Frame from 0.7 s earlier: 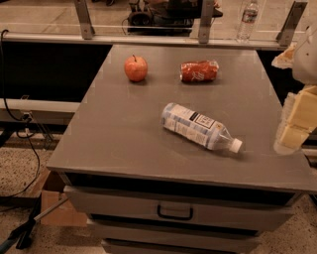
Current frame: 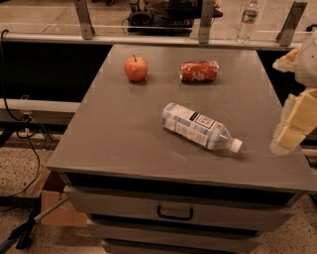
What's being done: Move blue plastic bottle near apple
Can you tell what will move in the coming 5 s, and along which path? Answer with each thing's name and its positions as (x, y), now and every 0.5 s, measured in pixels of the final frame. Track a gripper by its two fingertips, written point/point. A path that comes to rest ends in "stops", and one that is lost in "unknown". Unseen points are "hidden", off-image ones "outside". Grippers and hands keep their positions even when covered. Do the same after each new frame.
blue-labeled plastic bottle: (198, 128) (198, 128) (198, 128) (198, 128) (198, 128) (198, 128) (196, 128) (193, 128) (190, 128) (178, 117) (166, 102)
robot gripper: (277, 150)/(275, 66) (271, 154)/(285, 76) (253, 150)/(282, 80) (242, 151)/(276, 87) (232, 154)/(269, 91) (214, 160)/(254, 99) (204, 157)/(238, 106) (198, 150)/(222, 114) (192, 143)/(206, 121) (178, 131)/(194, 111) (165, 116)/(183, 98)

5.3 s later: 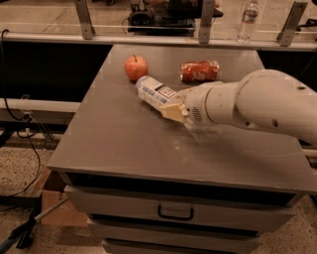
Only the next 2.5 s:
blue-labeled plastic bottle: (163, 98) (160, 92) (154, 86) (153, 89) stops
robot gripper: (160, 110)/(178, 94) (157, 103)/(175, 88) (151, 96)/(169, 82) (147, 97)/(171, 81) (142, 104)/(184, 75) (169, 102)/(213, 75)

